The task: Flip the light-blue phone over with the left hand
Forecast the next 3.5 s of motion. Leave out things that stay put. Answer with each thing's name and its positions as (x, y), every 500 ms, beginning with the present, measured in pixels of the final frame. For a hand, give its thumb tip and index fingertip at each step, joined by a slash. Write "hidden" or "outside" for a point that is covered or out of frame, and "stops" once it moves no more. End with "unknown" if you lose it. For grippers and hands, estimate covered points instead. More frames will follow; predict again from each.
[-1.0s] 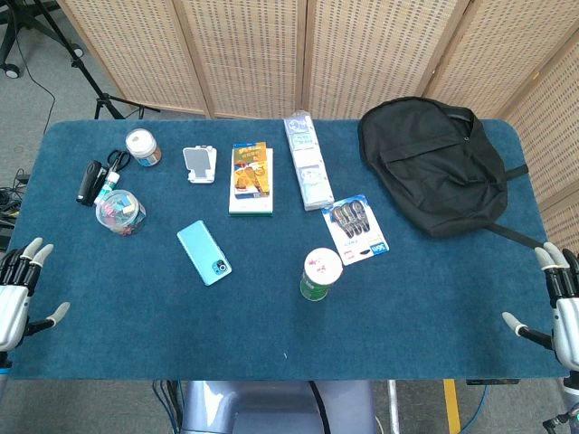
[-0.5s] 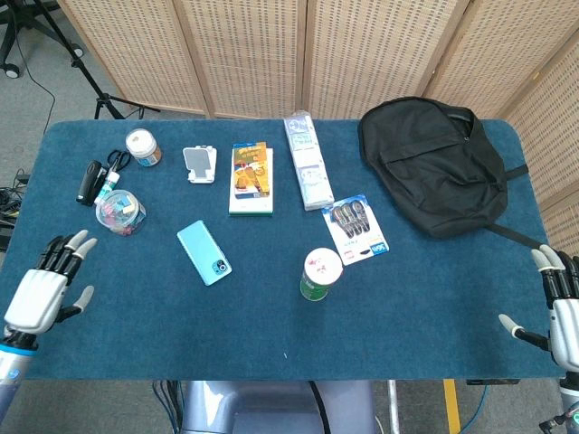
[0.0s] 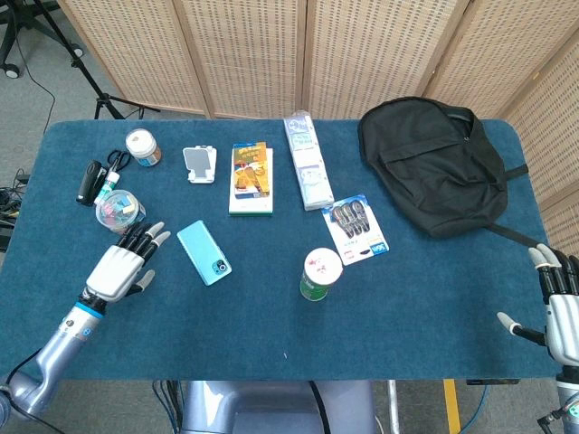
light-blue phone: (204, 252) (204, 252) (204, 252) (204, 252) (206, 251) (209, 248) (215, 243) (218, 241)
left robot hand: (152, 272)/(168, 233) (174, 266)/(191, 230) (182, 261)/(200, 225) (189, 258)/(208, 226) (193, 257)/(213, 230) (196, 251)/(210, 235) (212, 239)/(229, 215) (194, 248)/(210, 202)

